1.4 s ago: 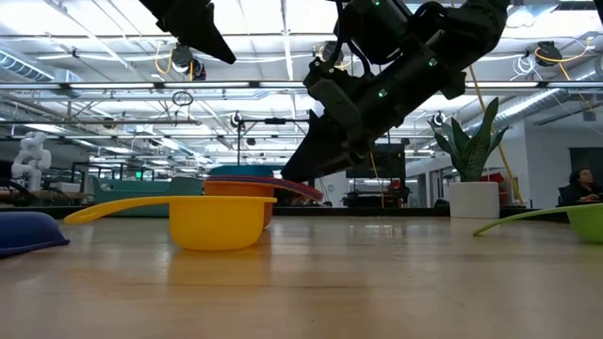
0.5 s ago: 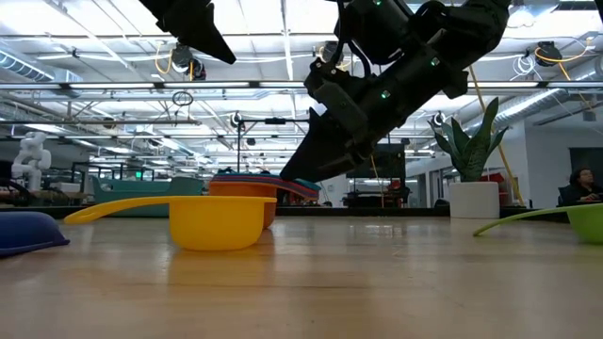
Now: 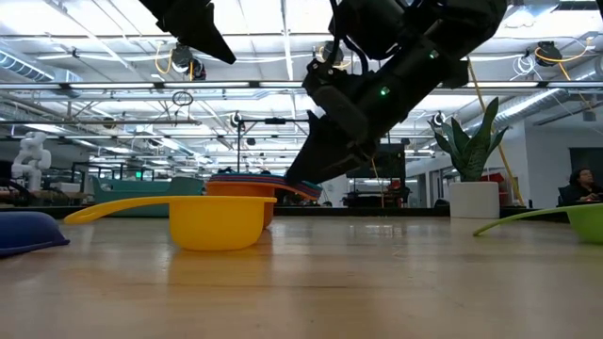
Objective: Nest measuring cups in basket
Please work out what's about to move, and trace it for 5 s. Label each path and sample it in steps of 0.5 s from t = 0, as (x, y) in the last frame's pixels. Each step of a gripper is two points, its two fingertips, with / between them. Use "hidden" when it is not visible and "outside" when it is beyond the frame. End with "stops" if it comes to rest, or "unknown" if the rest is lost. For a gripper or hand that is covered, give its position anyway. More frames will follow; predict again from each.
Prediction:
robot's left gripper: (230, 57)/(235, 62) (230, 57)/(235, 62) (230, 57)/(235, 62) (230, 57)/(235, 62) (230, 57)/(235, 62) (238, 54)/(242, 54) (242, 25)/(243, 22) outside outside outside (174, 64)/(156, 42)
robot's right gripper: (291, 184)/(306, 186) (299, 196)/(313, 195) (303, 199)/(316, 197) (306, 199)/(313, 198) (305, 198)/(313, 196) (322, 174)/(329, 174) (367, 130)/(369, 135) (404, 65)/(401, 83) (447, 67)/(443, 95) outside/(458, 48) outside

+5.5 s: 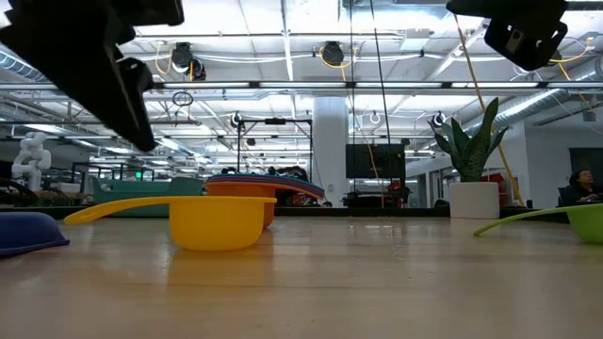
yellow measuring cup: (198, 219) (198, 219) (198, 219) (204, 219) (211, 218) (225, 222) (236, 223) (245, 224) (250, 224) stops
robot's left gripper: (153, 147)/(135, 134) (173, 169)/(159, 147) (171, 196)/(155, 188) (173, 212)/(150, 199) (161, 211)/(143, 206) (160, 202)/(158, 201) (167, 209)/(162, 209) (126, 224)/(128, 225) (157, 176)/(161, 173) (157, 200)/(167, 191) (148, 226)/(159, 215)
robot's right gripper: outside/(456, 1) outside/(457, 0) outside/(457, 1) outside/(457, 0) outside/(457, 0) outside/(457, 0) outside/(457, 0) outside outside outside outside

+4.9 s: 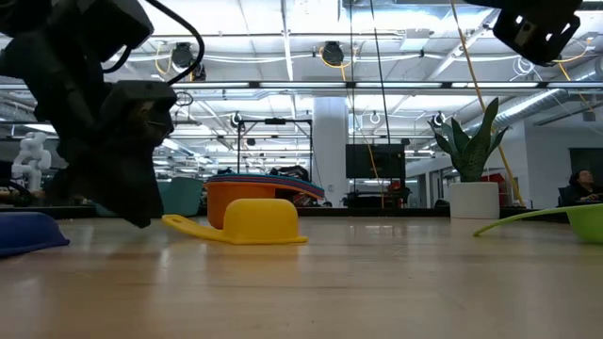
yellow measuring cup: (250, 224) (252, 224) (255, 224) (262, 219) (289, 172) (321, 99) (336, 65) (351, 30) (363, 43) (389, 27) (413, 9)
robot's left gripper: (147, 224)/(158, 214) (156, 233)/(167, 221) (178, 234)/(189, 221) (183, 231)/(186, 227) (228, 133)/(227, 132) (256, 66)/(256, 65) (272, 6)/(272, 6) (287, 2)/(288, 2) (300, 11)/(300, 10) outside outside
robot's right gripper: outside outside outside outside outside/(429, 16) outside/(374, 39) outside outside/(327, 8) (322, 20)/(324, 26) (331, 31)/(331, 31) outside

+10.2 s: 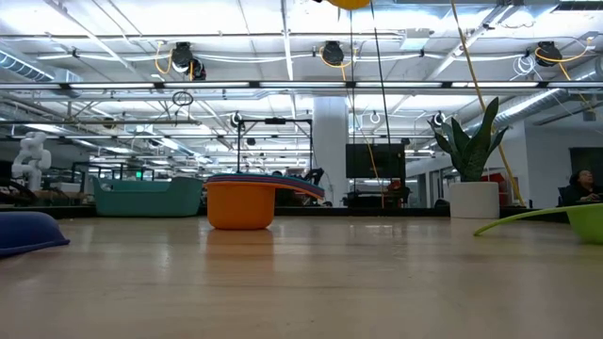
yellow measuring cup: (350, 1) (351, 1) (353, 1) (339, 11) (316, 29) (293, 46) (273, 118) (253, 139) (248, 148) (249, 156) (250, 158)
robot's left gripper: outside outside outside outside/(327, 1) (259, 35)/(268, 41) (211, 32)/(218, 36) (194, 54)/(201, 58) (199, 48)/(206, 51) stops
robot's right gripper: outside outside outside outside outside outside (313, 95)/(313, 95) (294, 105)/(294, 105) (293, 123)/(293, 123) (295, 133)/(294, 129) (295, 136)/(294, 129)

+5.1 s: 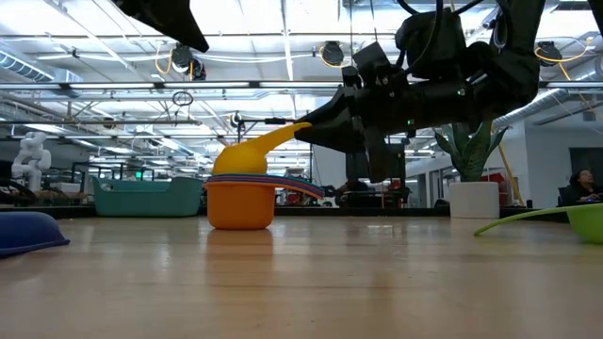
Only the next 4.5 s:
yellow measuring cup: (251, 158) (252, 163) (252, 164) (252, 181) (252, 186) stops
robot's left gripper: (200, 46)/(207, 50) (200, 46)/(207, 50) (200, 46)/(207, 50) (200, 46)/(207, 50) (200, 46)/(208, 50) (205, 47)/(212, 51) (227, 37)/(233, 40) (245, 32)/(251, 30) (248, 36)/(253, 32) (265, 36)/(269, 31)
robot's right gripper: (295, 137)/(295, 129) (298, 150)/(296, 136) (299, 153)/(295, 138) (307, 157)/(299, 144) (310, 148)/(303, 138) (322, 136)/(317, 132) (360, 121)/(356, 121) (415, 94)/(411, 108) (439, 106)/(442, 123) (464, 160)/(471, 166)

